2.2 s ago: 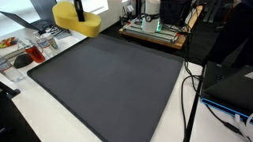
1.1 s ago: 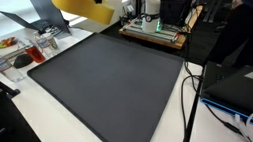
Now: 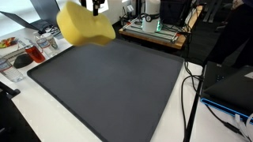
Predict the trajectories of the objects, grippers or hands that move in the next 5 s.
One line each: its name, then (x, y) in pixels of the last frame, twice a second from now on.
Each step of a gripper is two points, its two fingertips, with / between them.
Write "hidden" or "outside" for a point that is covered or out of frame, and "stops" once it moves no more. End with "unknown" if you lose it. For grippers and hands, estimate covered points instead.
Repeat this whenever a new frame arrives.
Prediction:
yellow sponge: (85, 25) (90, 46) (95, 66) (96, 71) stops
gripper: (84, 11)/(94, 15) (80, 7)/(98, 14) (84, 9)/(101, 17) (93, 21)/(109, 33) (100, 34)/(115, 48) (102, 43)/(115, 58) (102, 42)/(115, 57) (104, 41)/(119, 54) (113, 40)/(128, 50) (116, 41)/(130, 47) (115, 39)/(124, 42)

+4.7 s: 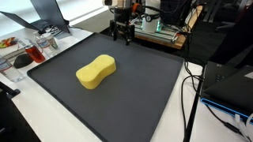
gripper: (115, 41)/(127, 45) (113, 35)/(122, 36) (98, 26)/(103, 23) (83, 31)/(88, 30) (70, 40)/(76, 39) (57, 44)/(65, 43) (47, 49)/(62, 45) (51, 56)/(71, 50) (54, 62)/(76, 53) (61, 71)/(81, 59) (71, 66)/(94, 59)

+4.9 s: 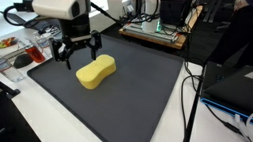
yellow sponge: (96, 71) (96, 71) (96, 71) (96, 71) (96, 71) (96, 71) (96, 71) (97, 72) (97, 70) (94, 58) (91, 42)
gripper: (69, 68)/(92, 59) (85, 56)/(109, 54) (92, 45)/(113, 49) (91, 41)/(107, 46) (93, 47)/(105, 50) (94, 49)/(106, 52) (94, 60)/(104, 63) (100, 66)/(108, 66) (102, 65)/(105, 64) (102, 53)/(103, 53) (100, 36)/(101, 37)

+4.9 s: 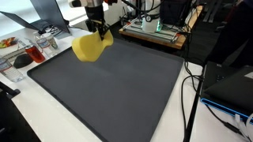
yellow sponge: (92, 45) (86, 22) (83, 0) hidden hidden hidden (117, 28) (142, 37) (138, 41) (133, 44) (132, 44)
gripper: (100, 39)/(101, 39) (96, 17)/(98, 18) outside outside outside outside outside outside outside outside outside

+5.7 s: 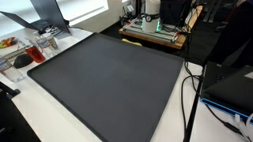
gripper: outside (103, 15)/(117, 20) (110, 24)/(122, 28) (119, 24)/(130, 28) (127, 27)/(135, 30) (132, 27)/(138, 32) (136, 26)/(140, 32) (138, 24)/(143, 30) (139, 21)/(144, 28) (133, 20)/(135, 26) (123, 17)/(122, 21)

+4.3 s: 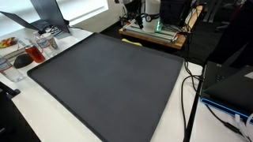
gripper: (137, 21)/(141, 28) (127, 18)/(127, 23) (122, 17)/(119, 20) (120, 21)/(116, 23) (119, 24)/(114, 26) (122, 29)/(117, 30) (124, 30)/(120, 32) (127, 31)/(122, 33) (129, 34)/(123, 36) (128, 36)/(122, 39) (125, 40)/(121, 42)

